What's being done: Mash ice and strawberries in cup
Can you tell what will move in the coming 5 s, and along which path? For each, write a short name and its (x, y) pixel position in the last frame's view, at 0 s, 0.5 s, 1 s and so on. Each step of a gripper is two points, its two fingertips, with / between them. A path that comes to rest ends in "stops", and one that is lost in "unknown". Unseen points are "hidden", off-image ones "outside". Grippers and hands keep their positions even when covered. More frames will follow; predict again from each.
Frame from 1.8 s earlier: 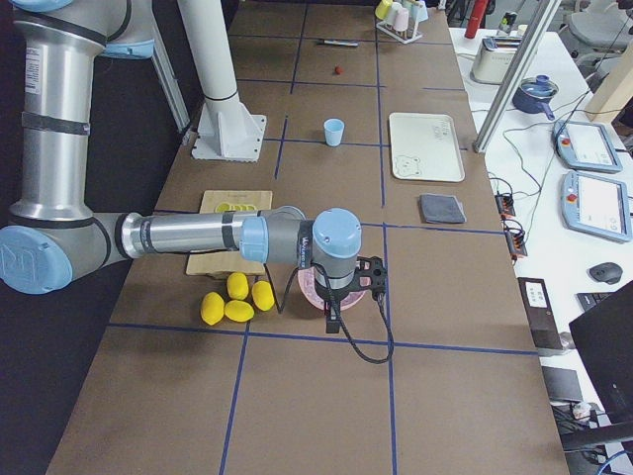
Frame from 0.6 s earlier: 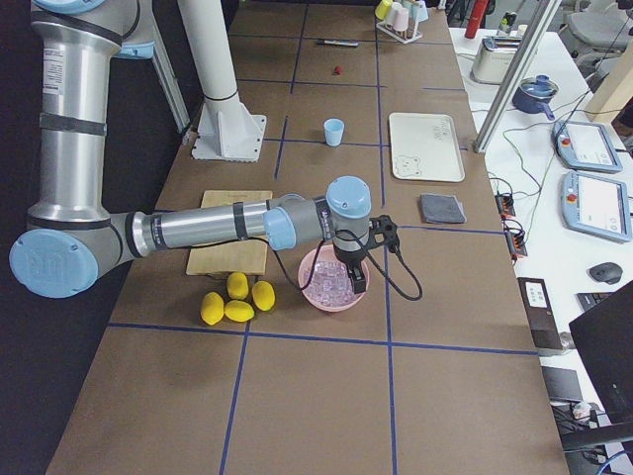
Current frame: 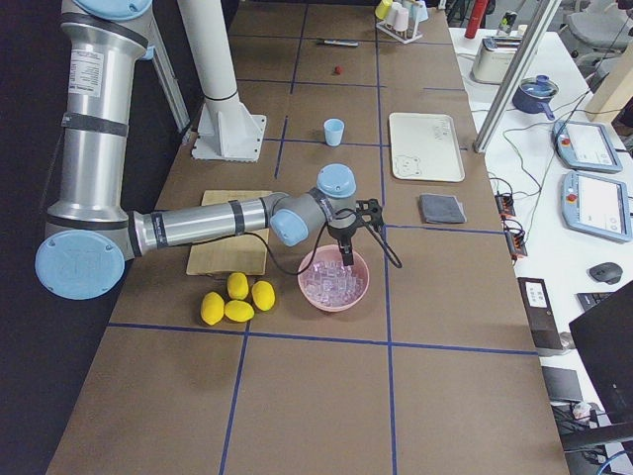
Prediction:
clear ice cube: (332, 275) (332, 275) (333, 272) (335, 262) (337, 251) (341, 232) (347, 181) (342, 142) (333, 125) hidden hidden
robot's right gripper: (340, 237)/(346, 263) (331, 247)/(335, 271) (328, 256)/(331, 277) (327, 260)/(330, 279) (329, 262)/(330, 269) (342, 223)/(343, 230) (352, 166)/(354, 172) (341, 133)/(341, 137) (334, 117)/(334, 121) (333, 116)/(332, 121) (334, 111)/(333, 126)

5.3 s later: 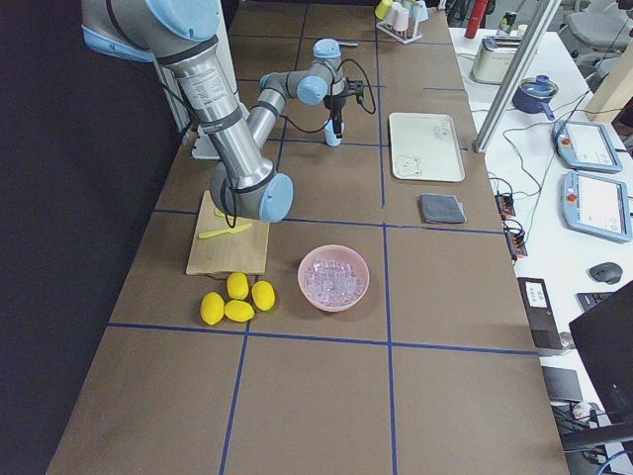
clear ice cube: (330, 297) (330, 297) (330, 297) (330, 297) (330, 297) (330, 297) (330, 291) (337, 265) (352, 226) (367, 187) (354, 154)
robot's right gripper: (339, 121)/(339, 137) (344, 150)/(348, 170) (342, 199)/(352, 219) (330, 248)/(340, 271) (322, 269)/(330, 293) (322, 277)/(328, 300) (323, 278)/(326, 289) (325, 277)/(327, 284) (340, 248)/(342, 256) (363, 181)/(364, 187) (349, 132)/(349, 137)

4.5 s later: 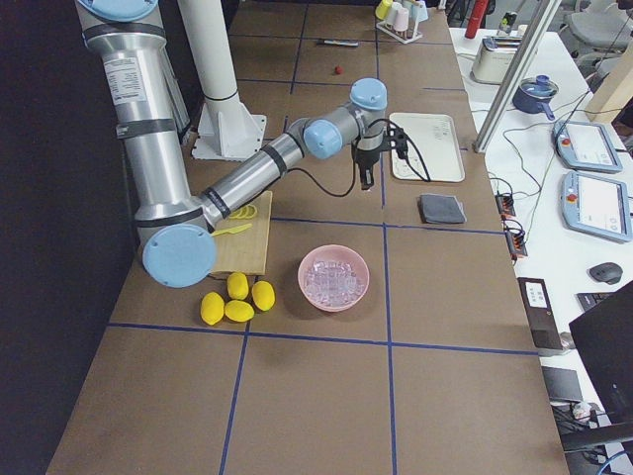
clear ice cube: (367, 187) (354, 154) (341, 122) hidden hidden hidden hidden hidden hidden hidden hidden
robot's right gripper: (363, 181)/(364, 187) (349, 132)/(349, 138) (339, 113)/(338, 117) (335, 114)/(334, 118) (332, 116)/(330, 125) (339, 111)/(336, 128) (351, 144)/(353, 162) (349, 205)/(357, 226) (339, 253)/(348, 278) (341, 272)/(350, 297) (338, 270)/(345, 294)

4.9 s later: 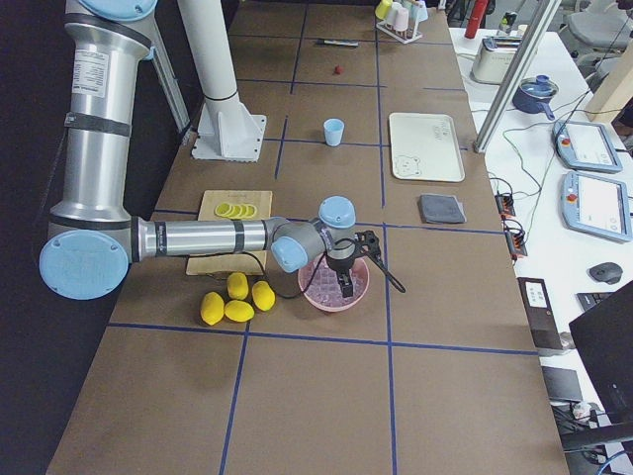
clear ice cube: (346, 293) (346, 292) (345, 291) (347, 282) (360, 241) (372, 200) (363, 156) hidden hidden hidden hidden
robot's right gripper: (339, 270)/(346, 295) (337, 271)/(344, 293) (337, 272)/(344, 294) (341, 280)/(343, 290) (348, 271)/(350, 278) (369, 211)/(372, 218) (361, 150)/(363, 156) (343, 119)/(344, 124) (335, 117)/(336, 122) (331, 114)/(332, 126) (334, 110)/(335, 125)

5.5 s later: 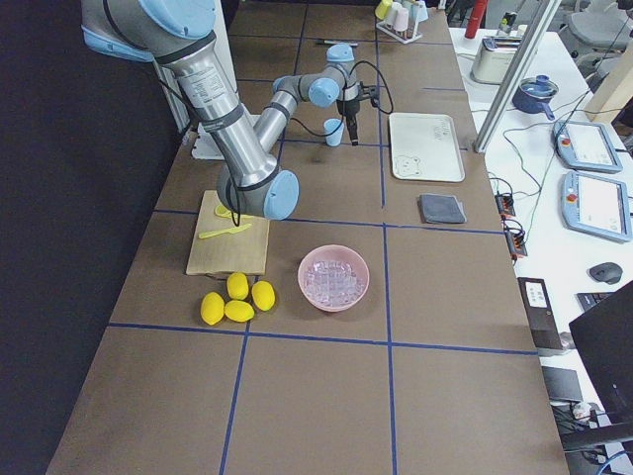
robot's left gripper: outside outside outside outside outside outside outside/(353, 6) (351, 21)/(348, 28) (344, 44)/(342, 52) (339, 57)/(337, 66) (338, 62)/(335, 71)
robot's right gripper: (352, 129)/(355, 144) (369, 169)/(377, 187) (362, 222)/(375, 247) (331, 281)/(338, 313) (315, 295)/(318, 330) stops

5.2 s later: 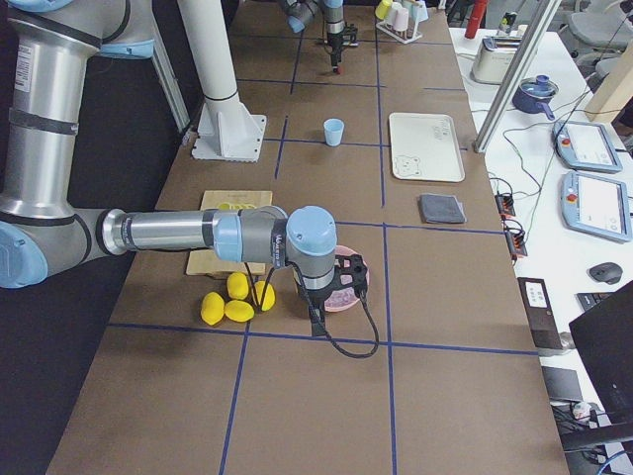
red strawberry: (337, 70) (337, 70) (337, 70) (337, 70) (338, 69) (338, 67) (338, 81) (338, 96) (338, 105) hidden hidden
robot's left gripper: (339, 63)/(336, 72) (339, 63)/(336, 73) (339, 64)/(336, 74) (339, 64)/(336, 74) (338, 69)/(337, 73) (339, 67)/(338, 70) (344, 68)/(344, 72) (340, 84)/(341, 89) (334, 114)/(336, 118) (332, 123)/(335, 127) (332, 122)/(335, 127)

